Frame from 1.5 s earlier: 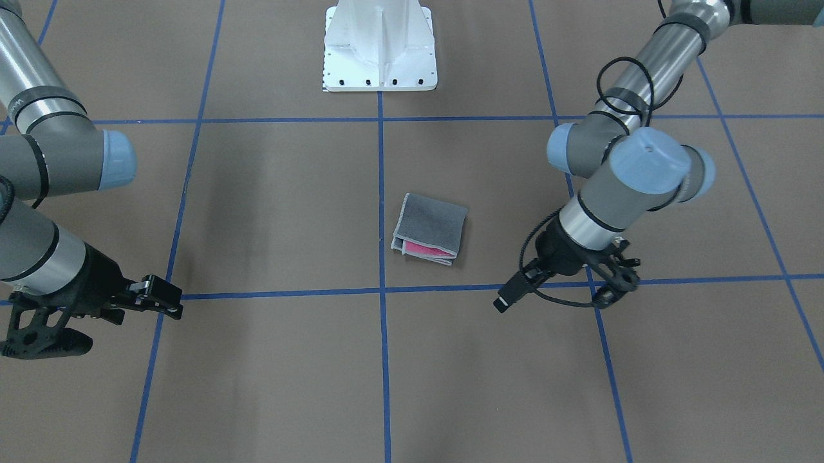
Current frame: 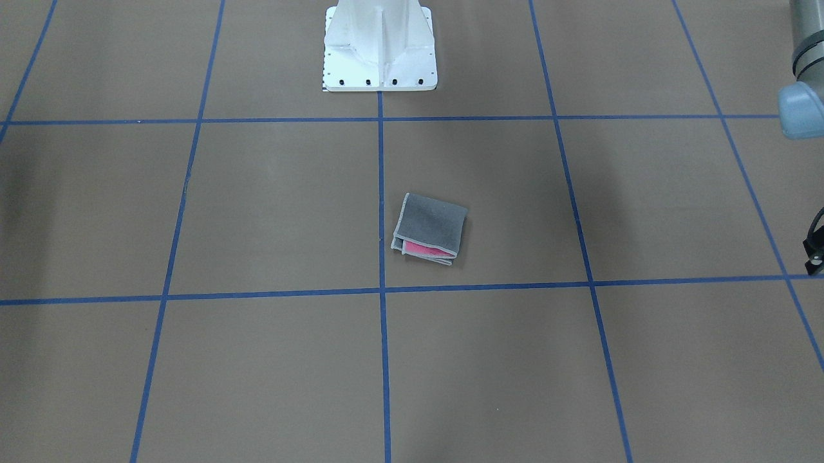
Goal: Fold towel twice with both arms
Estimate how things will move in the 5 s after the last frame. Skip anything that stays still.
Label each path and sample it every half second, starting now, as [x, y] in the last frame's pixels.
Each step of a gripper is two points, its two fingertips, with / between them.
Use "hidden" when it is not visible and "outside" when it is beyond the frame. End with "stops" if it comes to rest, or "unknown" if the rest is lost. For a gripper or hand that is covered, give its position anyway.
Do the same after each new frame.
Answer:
robot's left gripper: outside/[811, 273] outside/[811, 233] outside/[823, 196] outside outside outside stops

